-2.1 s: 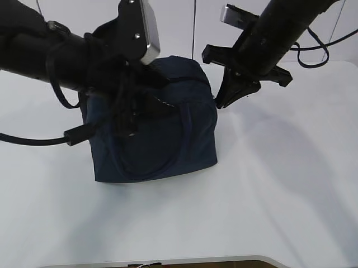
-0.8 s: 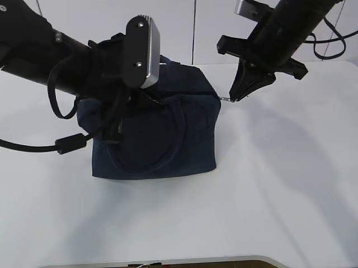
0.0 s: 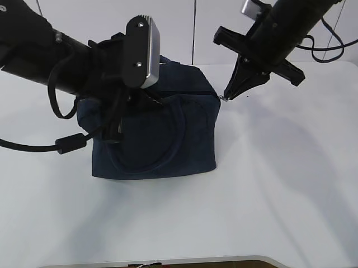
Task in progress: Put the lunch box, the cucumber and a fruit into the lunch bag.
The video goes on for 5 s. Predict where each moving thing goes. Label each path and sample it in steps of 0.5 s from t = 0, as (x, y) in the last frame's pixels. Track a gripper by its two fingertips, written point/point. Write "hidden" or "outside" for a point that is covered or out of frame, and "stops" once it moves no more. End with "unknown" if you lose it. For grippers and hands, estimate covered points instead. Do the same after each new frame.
navy fabric lunch bag: (149, 118) (149, 118) (149, 118) (149, 117) (148, 115) (147, 113) (141, 112) stops
robot's left gripper: (169, 108)/(169, 108) (169, 107)/(169, 108) (168, 105)/(168, 105) (167, 97)/(167, 97) (166, 91)/(166, 91) (164, 88)/(164, 88) (162, 92)/(162, 93) (163, 93)/(163, 100) (163, 71)/(165, 102) (141, 21)/(158, 48) (69, 74)/(81, 84)
robot's right gripper: (229, 94)/(229, 94) (235, 94)/(235, 94) (229, 106)/(229, 106) (227, 117)/(227, 117) (225, 116)/(225, 116) (224, 117)/(225, 117) (205, 99)/(226, 108) (217, 81)/(239, 84) (231, 55)/(254, 56) (240, 25)/(265, 26) outside

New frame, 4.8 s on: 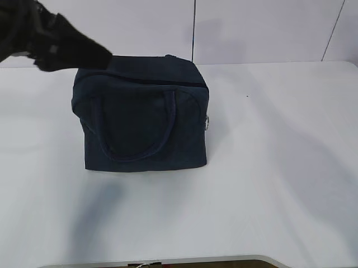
robot's left gripper: (97, 49)/(114, 61) outside/(8, 119) outside outside outside stops

